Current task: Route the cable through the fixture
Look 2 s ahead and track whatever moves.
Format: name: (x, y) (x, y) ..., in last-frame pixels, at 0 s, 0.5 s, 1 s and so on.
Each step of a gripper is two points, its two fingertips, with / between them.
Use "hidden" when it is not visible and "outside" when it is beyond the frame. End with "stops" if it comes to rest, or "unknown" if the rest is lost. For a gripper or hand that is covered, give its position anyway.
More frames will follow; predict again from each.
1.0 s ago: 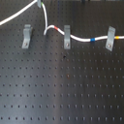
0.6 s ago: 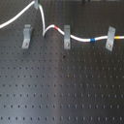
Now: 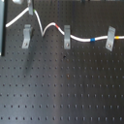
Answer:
white cable with colored bands: (56, 25) (57, 26) (57, 27) (58, 27) (59, 28)
robot gripper: (31, 14)/(31, 11) (31, 19)/(31, 15) (28, 22)/(28, 19) (25, 26)/(25, 22) (22, 29)/(23, 25)

